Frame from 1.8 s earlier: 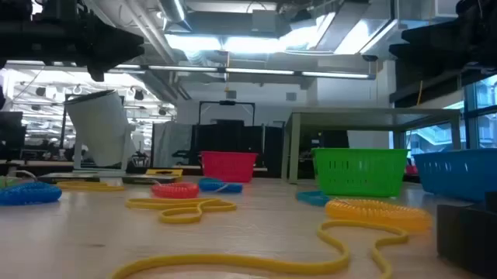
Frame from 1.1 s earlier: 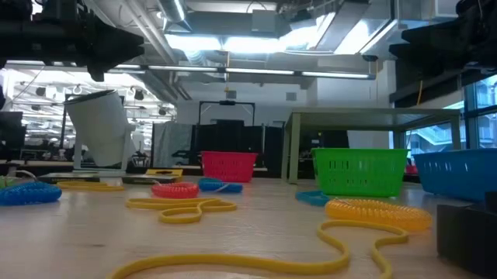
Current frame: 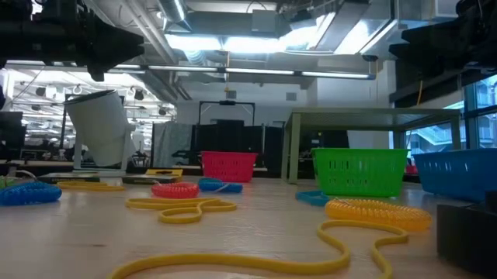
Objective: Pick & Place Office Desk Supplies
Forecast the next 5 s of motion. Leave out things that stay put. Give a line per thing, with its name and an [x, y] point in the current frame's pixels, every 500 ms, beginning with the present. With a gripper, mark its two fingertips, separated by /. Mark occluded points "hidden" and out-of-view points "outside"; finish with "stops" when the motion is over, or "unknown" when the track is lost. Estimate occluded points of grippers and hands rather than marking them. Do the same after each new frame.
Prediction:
robot's right gripper: [402, 35]/[389, 48] [402, 29]/[390, 44] outside/[404, 4] [396, 27]/[387, 50] outside outside outside outside outside outside outside

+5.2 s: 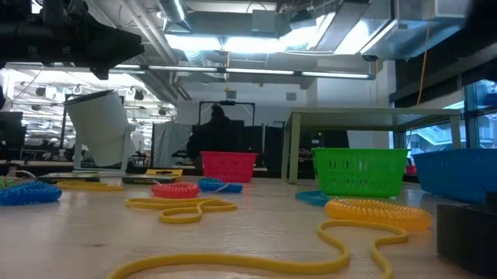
blue spiral coil band: [492, 99] [398, 39] [398, 67] [431, 104] [464, 141] hidden hidden hidden hidden hidden hidden
robot's right gripper: outside [406, 38]/[406, 41] [408, 69]/[408, 71] [483, 131]/[484, 131] [491, 141]/[494, 141] [492, 152]/[495, 152] [494, 141]/outside outside outside outside outside

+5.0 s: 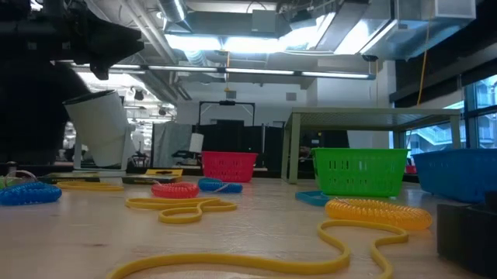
yellow rubber band: hidden hidden hidden hidden hidden hidden hidden hidden [342, 63] [353, 65] [350, 106]
robot's right gripper: outside outside outside outside outside outside outside [373, 1]/[373, 2] [351, 12]/[352, 12] [346, 28]/[346, 29] [339, 67]/[340, 67]

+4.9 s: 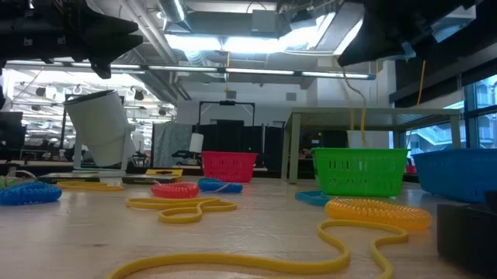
yellow rubber band: [351, 102] [348, 122] [344, 147] hidden hidden hidden hidden hidden hidden hidden hidden
black binder clip: [493, 203] [493, 203] [493, 203] [493, 203] [493, 203] [493, 203] [493, 203] [493, 203] [427, 143] [316, 42] [270, 10]
robot's right gripper: [340, 64]/[340, 64] [344, 86]/[344, 86] [346, 126]/[347, 126] [345, 132]/[354, 131] [398, 138]/[404, 141] outside outside outside outside [298, 45]/[299, 45] [243, 7]/[243, 7]

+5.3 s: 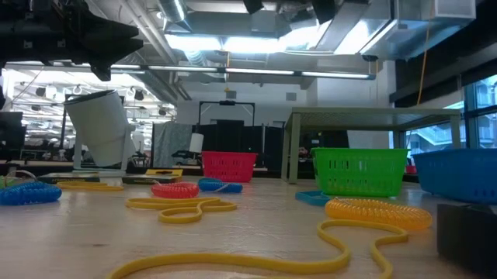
black binder clip: [253, 2] [287, 8] [327, 60] [344, 93] [347, 114] [349, 136] hidden hidden hidden hidden hidden
robot's right gripper: outside [272, 12]/[273, 12] [326, 61]/[327, 62] [335, 115]/[336, 115] [343, 141]/[344, 141] [342, 145]/[343, 145] [338, 144]/[343, 143] [344, 147]/[354, 145] [302, 85]/[309, 92] [323, 159]/[309, 152] [330, 208]/[312, 195]

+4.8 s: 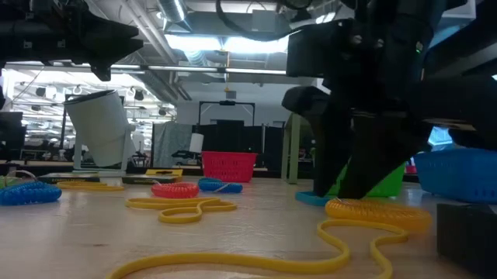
teal rubber band: [315, 198] [315, 198] [317, 198] hidden hidden hidden hidden [338, 98] [362, 143] [362, 148] hidden
robot's right gripper: [340, 209]/[319, 197] [325, 209]/[315, 199] [332, 213]/[330, 211] [308, 177]/[308, 177] outside outside outside [330, 91]/[330, 91] [351, 139]/[351, 139] [347, 137]/[353, 140] [326, 82]/[336, 97]

